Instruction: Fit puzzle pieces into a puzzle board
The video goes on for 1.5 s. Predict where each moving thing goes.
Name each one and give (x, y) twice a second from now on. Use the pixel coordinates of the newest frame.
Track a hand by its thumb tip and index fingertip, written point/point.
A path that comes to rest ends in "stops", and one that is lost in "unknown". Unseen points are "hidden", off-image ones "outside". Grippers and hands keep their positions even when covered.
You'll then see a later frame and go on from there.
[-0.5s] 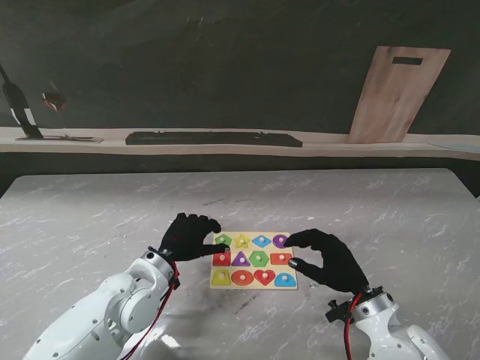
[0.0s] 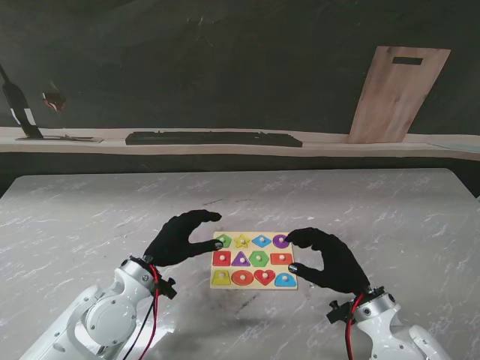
left hand: (221, 245)/(220, 218) (213, 259)/(215, 224) (208, 272)/(212, 235) (209, 269)/(213, 233)
right hand: (290, 267)/(287, 239) (292, 275)/(288, 239) stops

